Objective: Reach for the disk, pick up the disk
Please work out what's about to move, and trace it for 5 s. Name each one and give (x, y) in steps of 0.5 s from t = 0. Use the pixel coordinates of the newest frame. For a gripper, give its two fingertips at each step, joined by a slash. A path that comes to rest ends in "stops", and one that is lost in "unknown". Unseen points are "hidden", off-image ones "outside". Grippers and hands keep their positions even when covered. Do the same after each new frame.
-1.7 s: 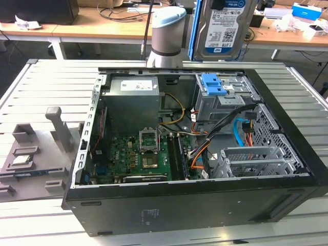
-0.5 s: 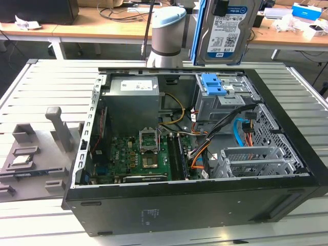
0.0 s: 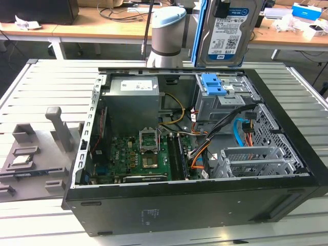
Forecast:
hard disk in blue caddy: (227, 29) (228, 31) (230, 32) (231, 33) (232, 35) (233, 36) (234, 37) (235, 38) (236, 39) (238, 41) (239, 42)
black two-finger gripper: (221, 17)/(219, 13) (222, 20)/(221, 15) (224, 21)/(222, 17) (225, 23)/(223, 18) (226, 24)/(224, 19) (227, 25)/(225, 20) (228, 27)/(226, 22) (228, 28)/(227, 23) (230, 29)/(228, 24) (231, 31)/(229, 26) (233, 33)/(231, 28)

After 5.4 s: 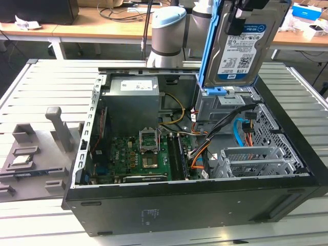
hard disk in blue caddy: (240, 44) (242, 46) (245, 48) (248, 52) (251, 56) (254, 59) (256, 62) (260, 67) (263, 71) (267, 75) (270, 79)
black two-finger gripper: (234, 35)/(232, 29) (236, 37)/(234, 31) (238, 40)/(236, 34) (241, 44)/(239, 38) (244, 47)/(241, 41) (247, 51)/(244, 45) (249, 55)/(247, 48) (253, 59)/(250, 52) (256, 64)/(254, 57) (260, 68)/(257, 61) (263, 73)/(260, 66)

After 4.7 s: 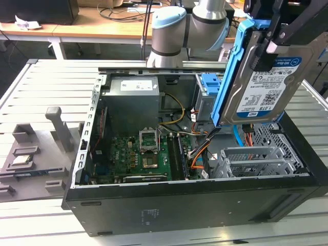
hard disk in blue caddy: (268, 77) (271, 81) (274, 84) (277, 88) (280, 92) (281, 95) (282, 98) (283, 101) (284, 104) (284, 107) (284, 110)
black two-finger gripper: (261, 70)/(258, 63) (264, 75)/(261, 67) (268, 79)/(264, 71) (271, 83)/(267, 76) (273, 87)/(270, 80) (275, 91)/(271, 83) (277, 95)/(273, 87) (278, 99)/(274, 90) (279, 102)/(276, 94) (279, 105)/(275, 97) (279, 109)/(275, 100)

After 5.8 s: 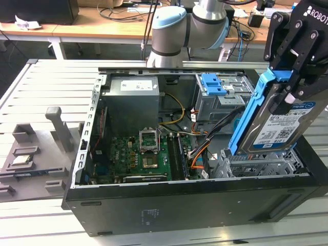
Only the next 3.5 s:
hard disk in blue caddy: (283, 114) (283, 115) (283, 117) (283, 118) (282, 119) (281, 119) stops
black two-finger gripper: (278, 114)/(275, 106) (278, 115)/(275, 107) (278, 116)/(274, 108) (278, 118)/(274, 109) (277, 119)/(274, 110) (276, 119)/(273, 111) stops

